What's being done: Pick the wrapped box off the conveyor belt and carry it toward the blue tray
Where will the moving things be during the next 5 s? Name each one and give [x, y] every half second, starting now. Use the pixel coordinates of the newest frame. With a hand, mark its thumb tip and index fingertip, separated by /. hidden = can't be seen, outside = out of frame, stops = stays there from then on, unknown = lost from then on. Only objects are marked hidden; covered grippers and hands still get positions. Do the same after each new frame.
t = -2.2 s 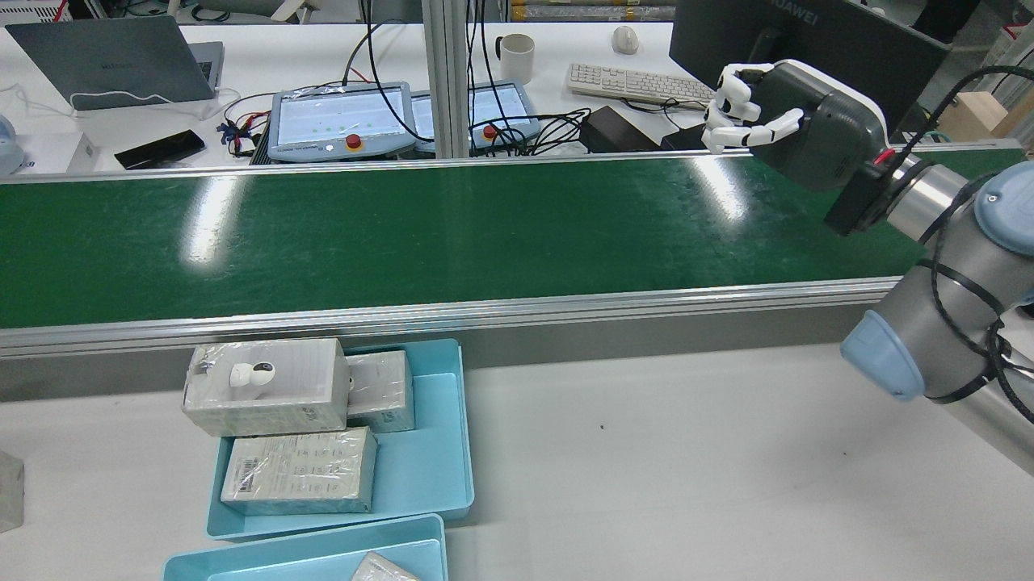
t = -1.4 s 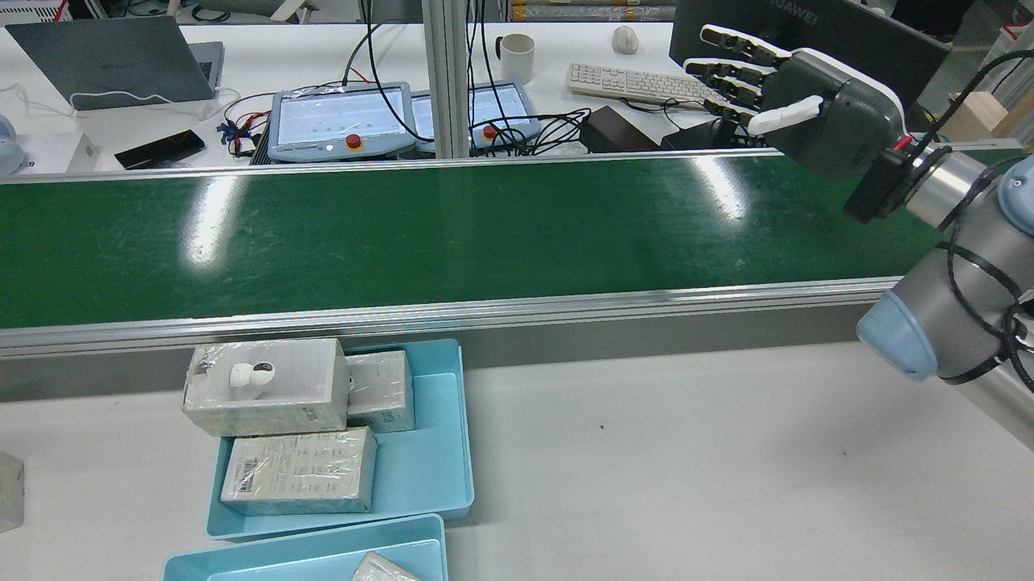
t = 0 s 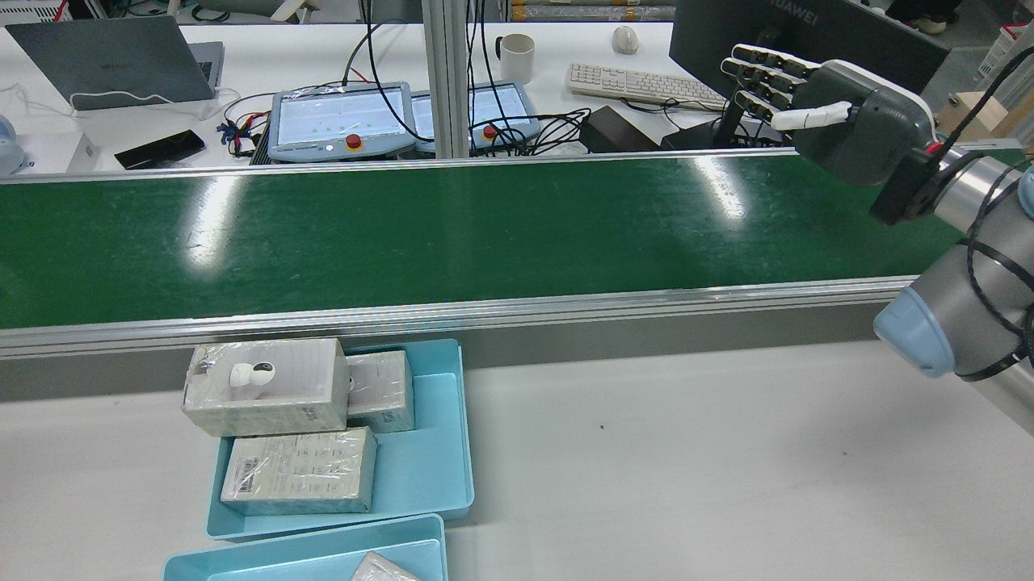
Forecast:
white plastic-wrapped box: hidden hidden hidden [7, 235] [16, 227] [24, 219] [37, 214] [54, 212] [75, 210] [100, 209] [125, 207]
five-fingered robot hand: [772, 123]/[734, 50] [787, 116]/[740, 45] [785, 115]/[742, 45] [780, 119]/[738, 49] [771, 130]/[726, 58] [762, 140]/[713, 68] [706, 149]/[660, 84] [662, 150]/[625, 85] [656, 158]/[616, 84] [656, 159]/[613, 90] [652, 166]/[610, 100]

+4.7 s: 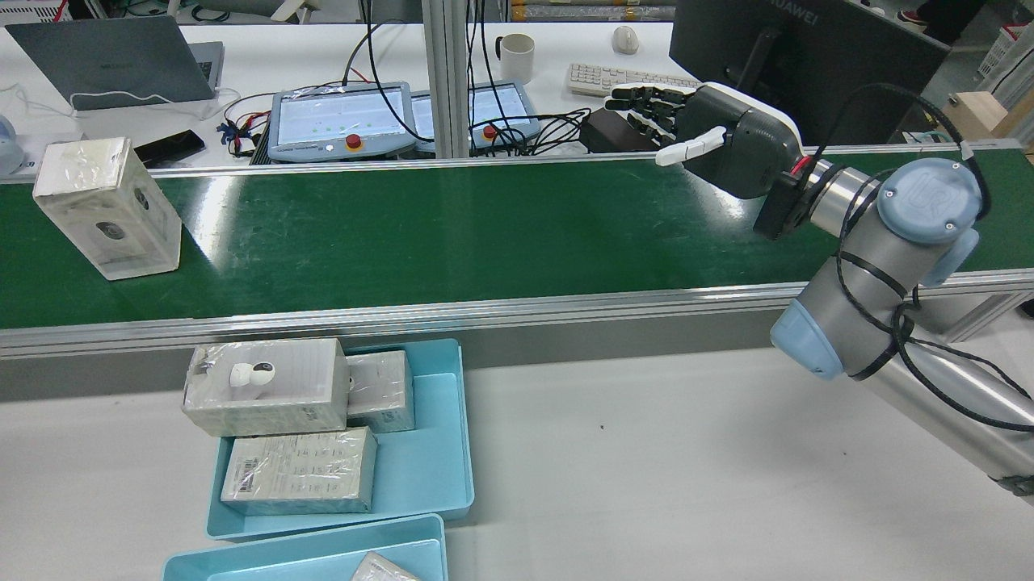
white plastic-wrapped box: [108, 208] [134, 207] [161, 205] [187, 204] [213, 203] [238, 202] [264, 200] [289, 200] [313, 199] [337, 198] [362, 197]
five-fingered robot hand: [656, 160]/[612, 92] [650, 169]/[609, 105] [662, 169]/[613, 106] [668, 170]/[616, 107] [670, 172]/[619, 109] [673, 175]/[623, 113] [676, 177]/[628, 116] stops

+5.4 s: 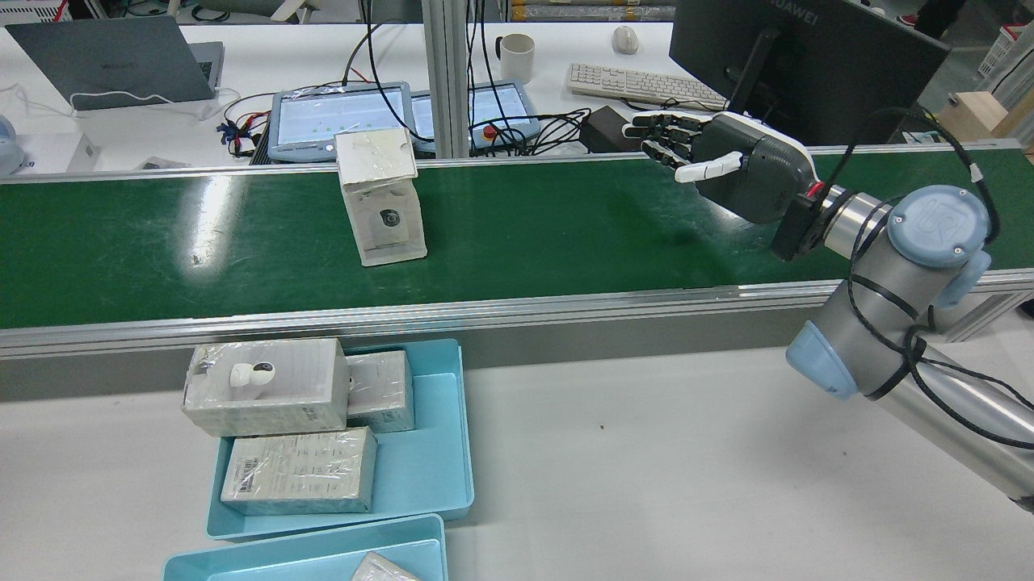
white plastic-wrapped box: [380, 197] [403, 196] [427, 195] [451, 194] [474, 192] [500, 191] [526, 190] [549, 189] [563, 188] [562, 186] [538, 213]
five-fingered robot hand: [675, 176]/[632, 121] [670, 172]/[626, 115] [652, 178]/[610, 118] [626, 189]/[588, 126] [615, 194]/[581, 132] [626, 193]/[584, 130] [629, 195]/[585, 127] [594, 208]/[570, 130] [566, 217]/[551, 142] [556, 201]/[545, 135] [523, 222]/[517, 156]

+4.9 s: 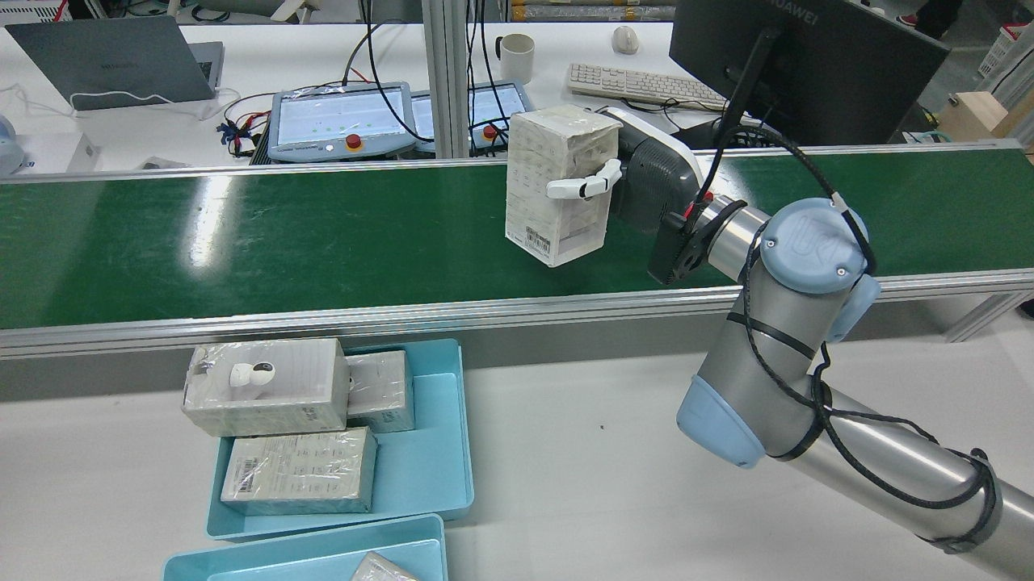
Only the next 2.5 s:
white plastic-wrapped box: [561, 184] [472, 300] [410, 398] [388, 450] [383, 457] [391, 454]
five-fingered robot hand: [548, 189]/[541, 129] [452, 321]/[448, 237] [385, 433]/[380, 329] [369, 491]/[348, 357] [372, 486]/[326, 321] [378, 465]/[323, 297]

